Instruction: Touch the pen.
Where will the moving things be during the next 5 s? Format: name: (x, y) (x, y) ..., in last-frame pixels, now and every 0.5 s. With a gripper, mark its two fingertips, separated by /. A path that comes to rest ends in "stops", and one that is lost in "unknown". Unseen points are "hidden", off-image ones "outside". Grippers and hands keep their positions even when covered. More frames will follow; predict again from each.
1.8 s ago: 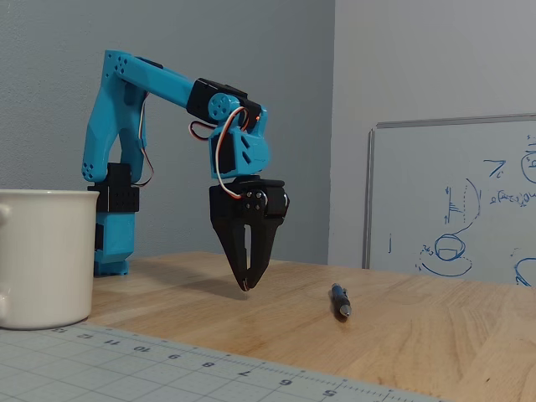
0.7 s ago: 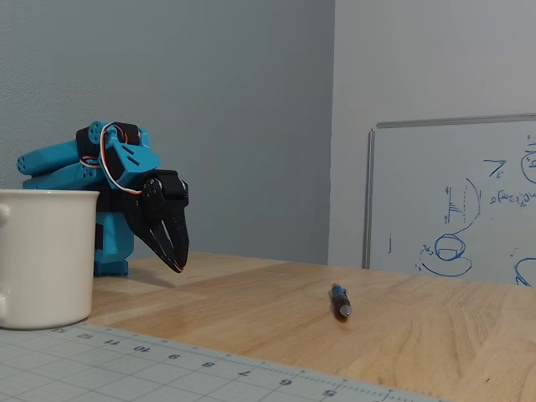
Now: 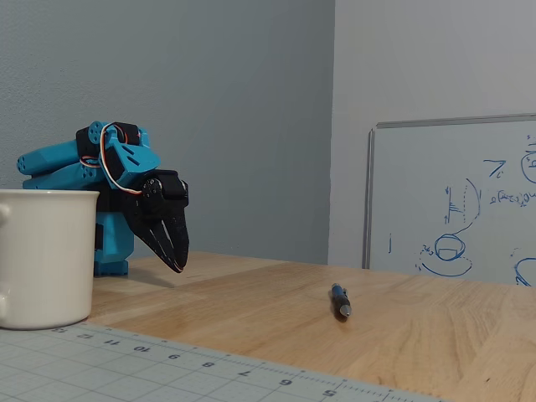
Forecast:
black robot gripper: (178, 272)/(183, 270) (178, 272)/(183, 270) (178, 272)/(182, 270) (178, 272)/(182, 269) (178, 272)/(183, 269) (178, 272)/(183, 269) (181, 258)/(185, 256) (195, 225)/(200, 222) (235, 205)/(239, 201) (293, 210)/(298, 206) (335, 233)/(341, 228)

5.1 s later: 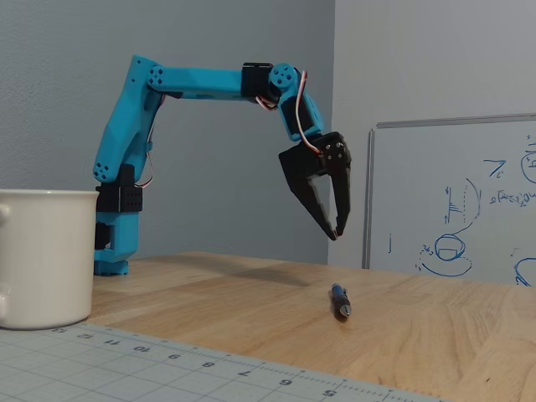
blue and black pen: (341, 300) (341, 300) (341, 300) (341, 300) (341, 300) (353, 301) (356, 301) (356, 301) (356, 301) (356, 301) (345, 300)
black robot gripper: (333, 240)/(339, 235) (327, 270)/(332, 265) (349, 281)/(355, 276) (328, 286)/(334, 283) (323, 288)/(329, 286) (333, 297)/(339, 294) (346, 292)/(352, 288) (362, 290)/(367, 286) (367, 292)/(373, 287) (367, 293)/(373, 289) (364, 299)/(370, 294)

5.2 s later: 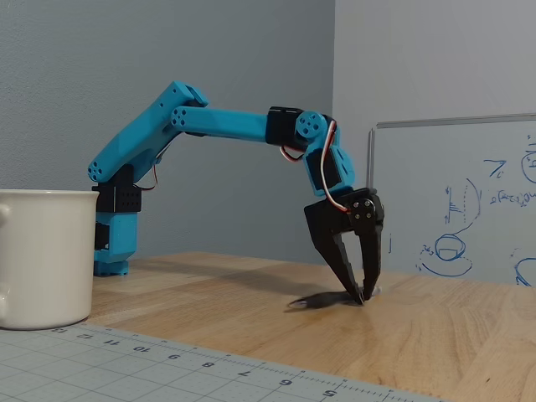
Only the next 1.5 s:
blue and black pen: (333, 298) (316, 292) (294, 291) (294, 291)
black robot gripper: (361, 304)/(367, 300) (359, 303)/(365, 299) (294, 292)/(300, 291) (292, 292)/(298, 290)

